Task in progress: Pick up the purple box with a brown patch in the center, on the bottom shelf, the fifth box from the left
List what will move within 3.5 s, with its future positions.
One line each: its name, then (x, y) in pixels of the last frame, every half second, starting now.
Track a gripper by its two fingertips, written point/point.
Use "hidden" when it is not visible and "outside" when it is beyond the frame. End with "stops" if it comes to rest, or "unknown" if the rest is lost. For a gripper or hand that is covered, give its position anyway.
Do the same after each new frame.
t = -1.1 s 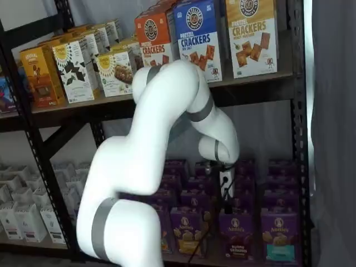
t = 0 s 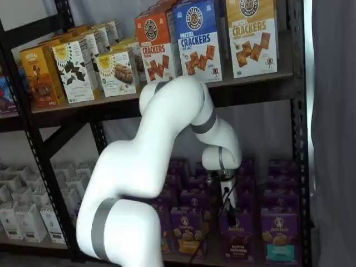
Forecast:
purple box with brown patch: (237, 235) (237, 235) (237, 235) (237, 235) (238, 235) (234, 238) (225, 243) (213, 248)
gripper: (231, 222)/(233, 206) (232, 225)/(234, 210) (231, 223)/(233, 214) (232, 223)/(233, 216) (233, 223)/(233, 217) (229, 225)/(230, 219) (221, 229)/(222, 223) (210, 234)/(211, 228)

